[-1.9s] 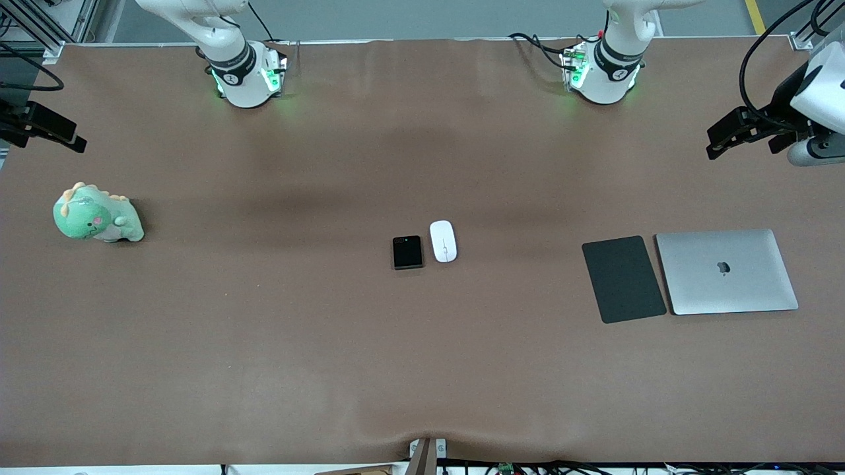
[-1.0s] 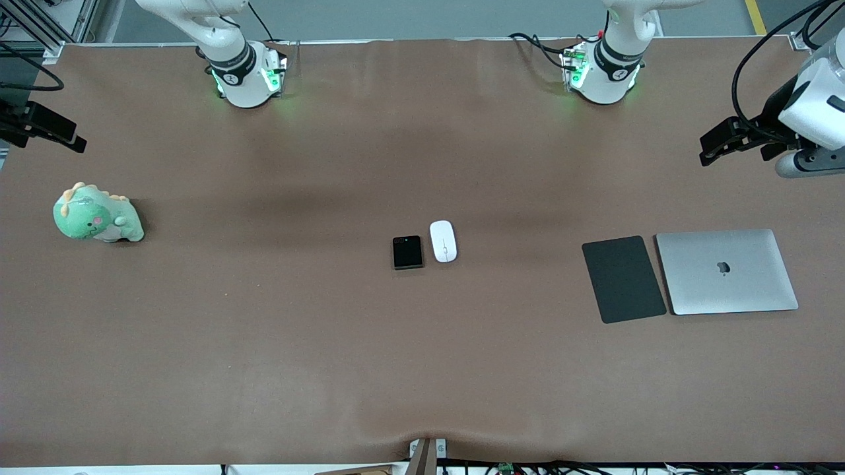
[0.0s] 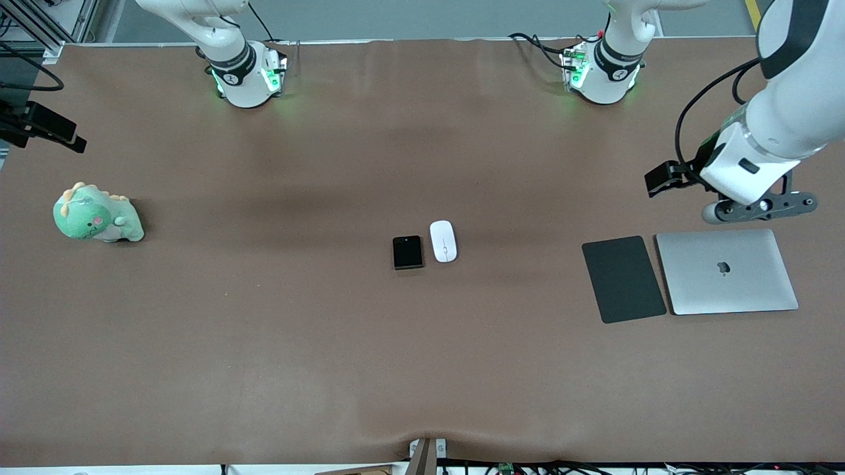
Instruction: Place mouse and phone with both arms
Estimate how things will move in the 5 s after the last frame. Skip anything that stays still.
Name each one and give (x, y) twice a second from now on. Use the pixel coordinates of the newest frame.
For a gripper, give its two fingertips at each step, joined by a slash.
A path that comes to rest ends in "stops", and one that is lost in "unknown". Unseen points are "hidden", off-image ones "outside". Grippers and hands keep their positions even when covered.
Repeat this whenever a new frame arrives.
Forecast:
robot's left gripper: (652, 193)/(703, 187) (625, 211)/(674, 208) (580, 227)/(627, 224) (525, 232)/(569, 228) (480, 242)/(520, 236) (442, 248)/(478, 241) (429, 246)/(461, 240) (427, 246)/(458, 240) (429, 245)/(457, 239) (432, 246)/(453, 242) (451, 263)/(473, 258)
robot's right gripper: (29, 143)/(82, 147) (29, 143)/(82, 147) (29, 143)/(82, 147) (28, 144)/(82, 148) (28, 144)/(82, 148) (28, 144)/(82, 148) (28, 144)/(82, 148) (28, 144)/(82, 148) (28, 144)/(82, 148) (28, 144)/(82, 148) (87, 176)/(138, 176)

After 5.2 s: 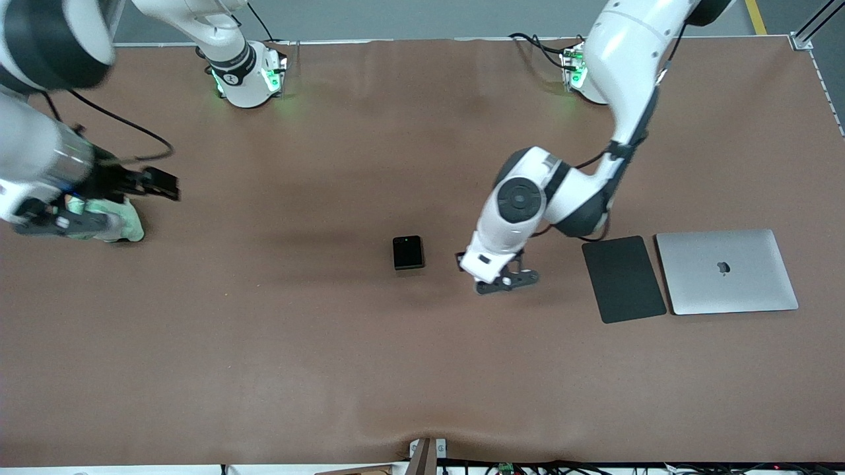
white computer mouse: hidden (576, 282) (625, 276) stops
robot's left gripper: (472, 270)/(495, 265) (562, 285)/(587, 282) (613, 280)/(636, 278) (616, 282)/(638, 279) (615, 284)/(637, 283) (611, 287)/(645, 284) (640, 287)/(681, 284) (666, 263)/(713, 259) (680, 220)/(731, 214) (689, 187)/(743, 182) (704, 175)/(760, 169)
robot's right gripper: (130, 201)/(180, 198) (227, 248)/(270, 238) (305, 260)/(345, 251) (347, 256)/(385, 249) (369, 261)/(405, 254) (391, 261)/(425, 253) (400, 260)/(433, 250) (398, 260)/(431, 251) (394, 262)/(427, 255) (392, 263)/(425, 256) (392, 269)/(420, 264)

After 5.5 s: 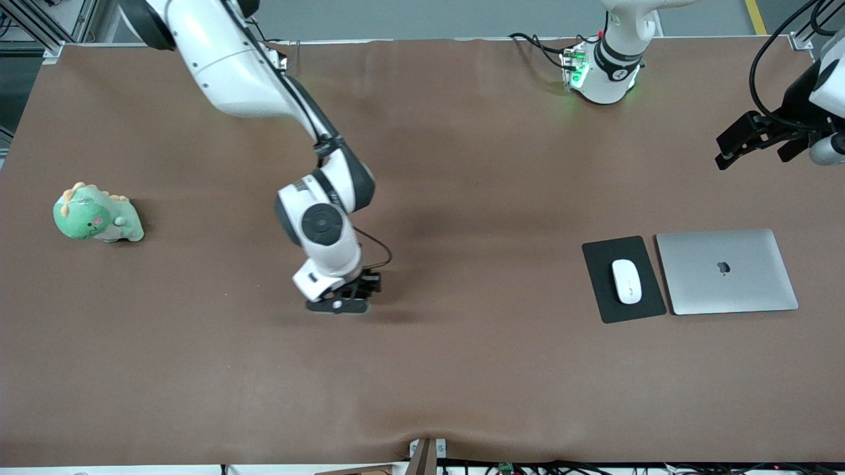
small black phone: (351, 286) (253, 294) (193, 275) (167, 255) (164, 251) stops
robot's left gripper: (721, 165)/(779, 158) (727, 159)/(783, 150) (723, 157)/(780, 149) (725, 157)/(781, 149) (725, 159)/(781, 150) (724, 159)/(780, 151) (724, 159)/(781, 151) (722, 159)/(779, 151) (712, 158)/(769, 151) (711, 148)/(768, 141) (714, 147)/(772, 140)
robot's right gripper: (338, 292)/(369, 293) (235, 304)/(267, 305) (179, 284)/(209, 284) (152, 262)/(179, 262) (142, 253)/(170, 254) (141, 257)/(174, 257) (149, 266)/(185, 266) (112, 243)/(157, 244) (80, 184)/(127, 185) (57, 155)/(108, 155) (55, 150)/(106, 151)

